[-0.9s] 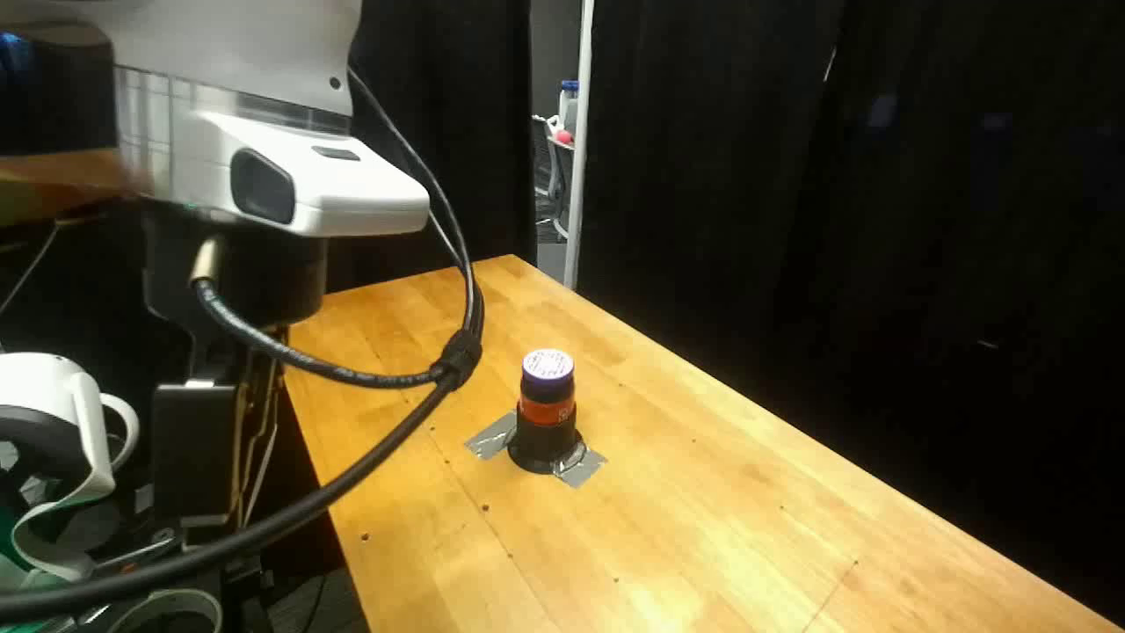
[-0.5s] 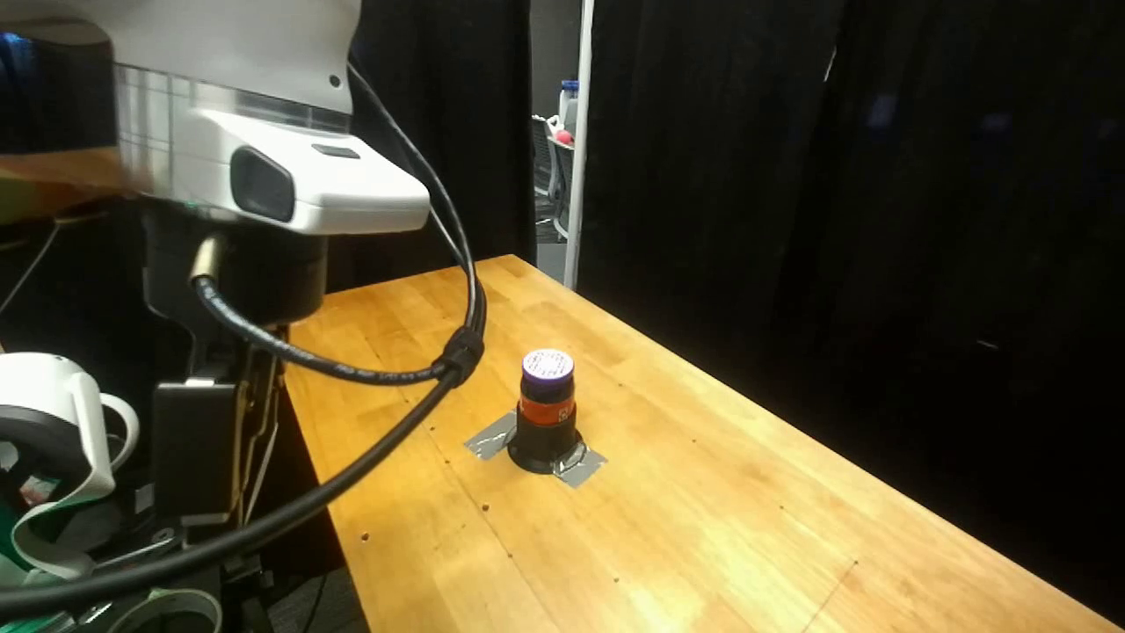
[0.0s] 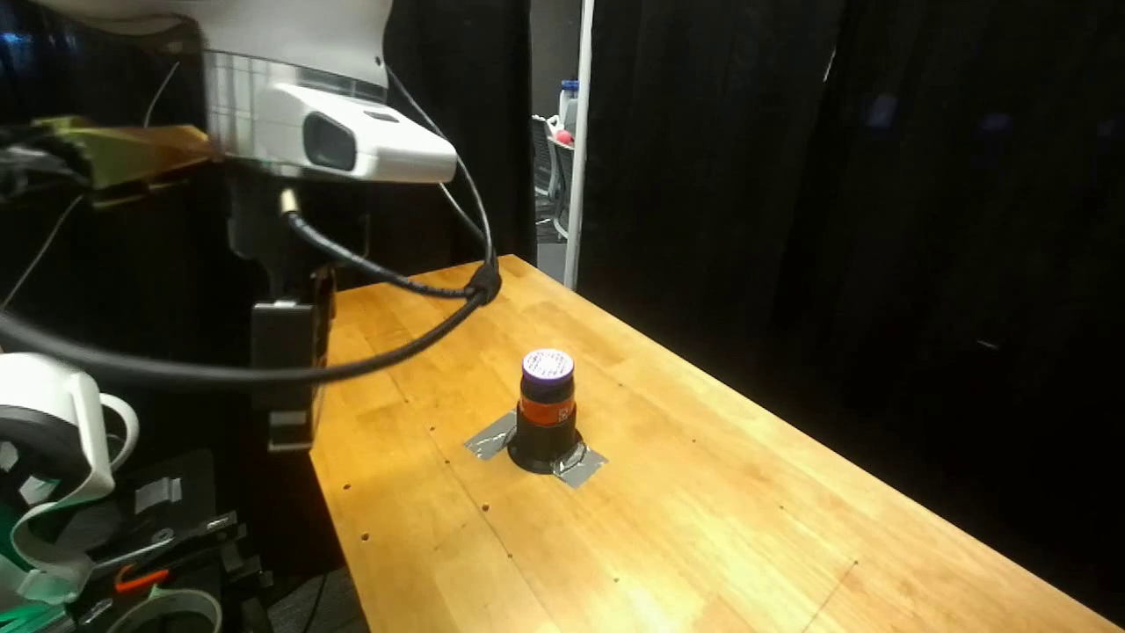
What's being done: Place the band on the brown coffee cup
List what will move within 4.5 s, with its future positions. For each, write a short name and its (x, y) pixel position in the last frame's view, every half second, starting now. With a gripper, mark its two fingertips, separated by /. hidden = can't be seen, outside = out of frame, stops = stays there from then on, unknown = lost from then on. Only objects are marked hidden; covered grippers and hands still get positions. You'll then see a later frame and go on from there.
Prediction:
thin light rubber band: (309, 418) (424, 363) (528, 320) (562, 356) (561, 371) (548, 374) (541, 378) (537, 389) stops
gripper: (291, 455)/(308, 386) (441, 349)/(437, 317) (539, 331)/(529, 300) (571, 372)/(559, 340) (567, 387)/(552, 358) (558, 395)/(537, 364) (545, 401)/(521, 368) (534, 419)/(514, 382) (505, 421)/(500, 402) (496, 406)/(495, 400)

